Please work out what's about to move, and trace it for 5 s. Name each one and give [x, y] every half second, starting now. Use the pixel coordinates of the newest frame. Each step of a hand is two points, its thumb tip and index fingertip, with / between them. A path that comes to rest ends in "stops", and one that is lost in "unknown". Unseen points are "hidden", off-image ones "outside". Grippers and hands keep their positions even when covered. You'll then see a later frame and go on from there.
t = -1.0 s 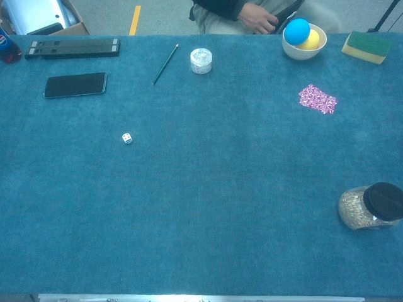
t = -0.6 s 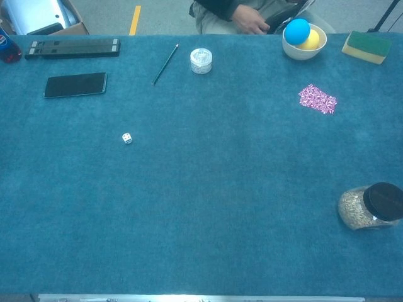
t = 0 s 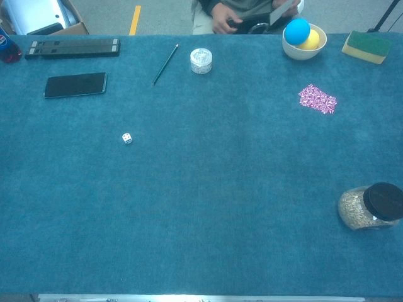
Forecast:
small white die: [127, 138] [127, 138] [127, 138] [127, 138] [127, 138] [127, 138] [127, 138] [127, 139] [130, 140] [134, 144] [135, 145]
robot hand: outside [6, 155]/[13, 123] [56, 146]/[65, 133] [80, 148]/[84, 144] [102, 150]/[105, 152] [114, 149]/[117, 143] [117, 145]/[120, 133] [121, 142]/[121, 131] [126, 147]/[126, 136] [128, 148]/[129, 135] [115, 133]/[117, 116]
human hand on the left: [241, 21]/[232, 31] [214, 17]/[215, 26] [215, 17]/[217, 26] [213, 18]/[217, 29] stops
human hand on the right: [291, 6]/[283, 14] [272, 6]/[266, 13] [274, 6]/[268, 14] stops

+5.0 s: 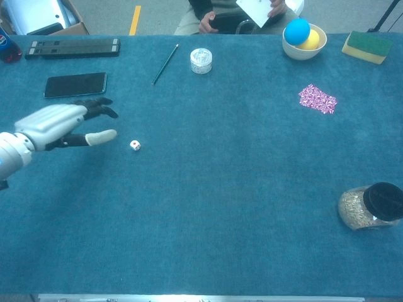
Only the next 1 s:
robot hand: [115, 133]/[117, 116] [26, 138]/[26, 79] outside
human hand on the left: [212, 19]/[217, 31] [205, 21]/[213, 30] [201, 24]/[210, 33]

